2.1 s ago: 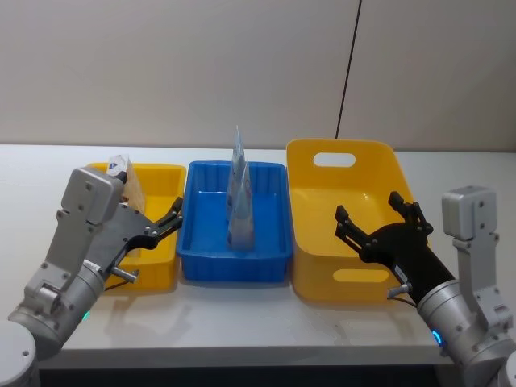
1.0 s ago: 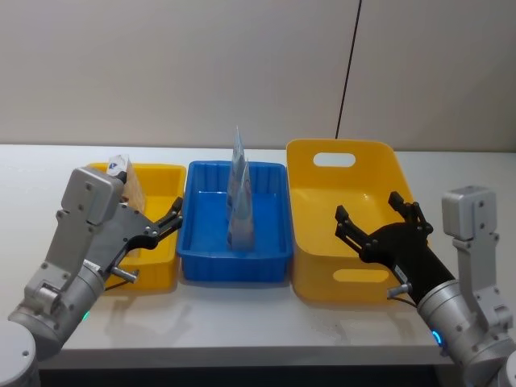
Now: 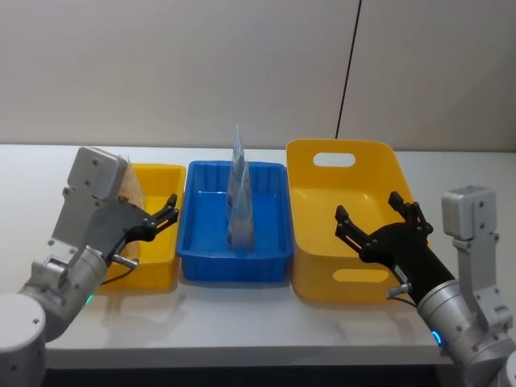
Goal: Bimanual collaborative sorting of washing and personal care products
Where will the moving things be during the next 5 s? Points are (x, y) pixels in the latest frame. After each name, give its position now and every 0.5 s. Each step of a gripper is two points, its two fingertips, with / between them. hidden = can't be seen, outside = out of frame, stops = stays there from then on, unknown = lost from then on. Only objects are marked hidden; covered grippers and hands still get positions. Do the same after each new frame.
white tissue pack: (120, 231) (120, 231) (120, 231) (120, 231) (120, 231) (120, 231) (120, 231) (120, 231) (120, 230) (119, 224) (118, 202)
robot's left gripper: (119, 177)/(171, 199) (103, 187)/(155, 203) (89, 207)/(141, 218) (89, 217)/(139, 225) (87, 219)/(136, 226) (89, 225)/(137, 231) (90, 228)/(138, 233) (97, 228)/(133, 231) (106, 228)/(126, 229) (106, 222)/(126, 223) (101, 190)/(122, 195)

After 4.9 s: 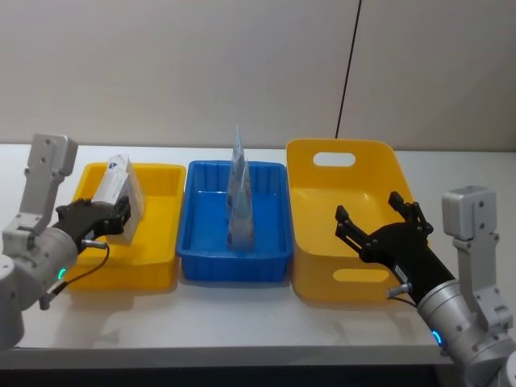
white tissue pack: (117, 206) (121, 185) (138, 178) (160, 181) (190, 201) (223, 233) (245, 256) (244, 259) (228, 262) (211, 260) (203, 258)
robot's left gripper: (102, 197)/(122, 200) (106, 172)/(126, 180) (121, 161)/(140, 173) (146, 162)/(161, 179) (176, 179)/(187, 200) (215, 213)/(219, 237) (239, 235)/(242, 260) (236, 237)/(239, 261) (220, 241)/(222, 265) (201, 238)/(204, 262) (194, 237)/(197, 260)

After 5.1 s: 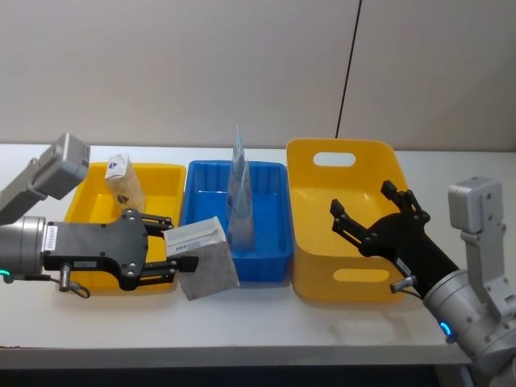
robot's right gripper: (335, 202)/(385, 182) (324, 197)/(367, 168) (312, 204)/(344, 166) (299, 224)/(317, 180) (282, 255)/(286, 206) (258, 282)/(253, 231) (239, 285)/(236, 232) (224, 284)/(223, 231) (208, 290)/(207, 236) (199, 283)/(199, 240) (198, 270)/(198, 250)

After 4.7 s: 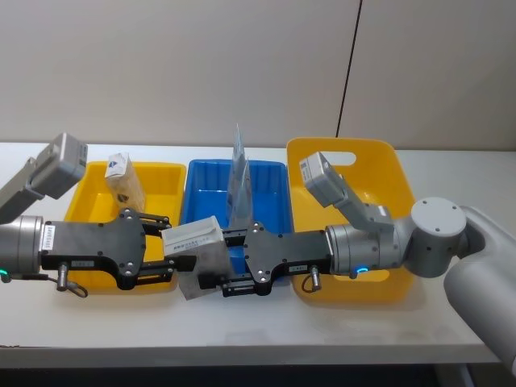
white tissue pack: (200, 257) (200, 258) (200, 258) (210, 252) (228, 242) (267, 223) (296, 201) (322, 184) (352, 173) (387, 168) (415, 166)
robot's left gripper: (191, 236)/(194, 260) (191, 236)/(194, 260) (191, 226)/(195, 270) (189, 221)/(195, 277) stops
robot's right gripper: (198, 278)/(198, 244) (198, 269)/(198, 251) (198, 269)/(198, 251) (202, 267)/(202, 248) (225, 253)/(226, 235) (264, 232)/(267, 215) (293, 209)/(300, 194) (319, 192)/(330, 179) (349, 180)/(363, 170) (384, 177)/(400, 169) (413, 177)/(431, 172)

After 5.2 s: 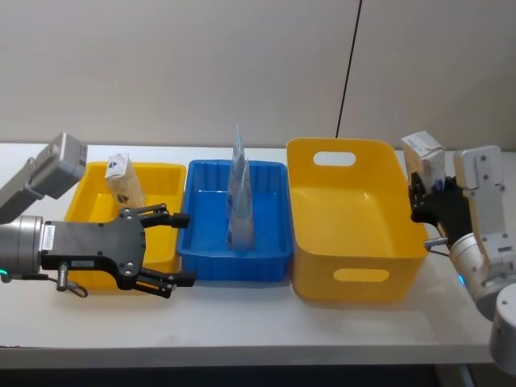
white tissue pack: (424, 165) (416, 151) (395, 142) (370, 148) (357, 170) (343, 192) (335, 205) stops
robot's right gripper: (418, 174)/(436, 170) (409, 155)/(427, 152) (385, 151)/(403, 147) (365, 151)/(381, 146) (351, 157)/(367, 152) (334, 159)/(367, 148) (325, 156)/(371, 141) (316, 165)/(366, 148) (314, 182)/(366, 164) (298, 198)/(351, 182) (264, 207)/(317, 190)

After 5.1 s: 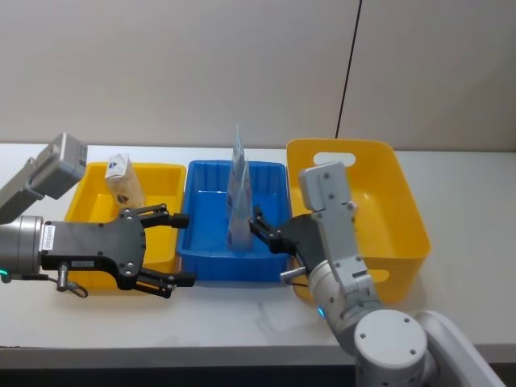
robot's right gripper: (258, 207)/(311, 190) (238, 208)/(289, 190) (221, 211)/(271, 193) (216, 209)/(266, 190) (210, 209)/(258, 186) (216, 205)/(263, 182) (221, 204)/(267, 181) (219, 199)/(265, 178) (223, 193)/(259, 176) (234, 186)/(248, 179) (241, 184)/(243, 183)

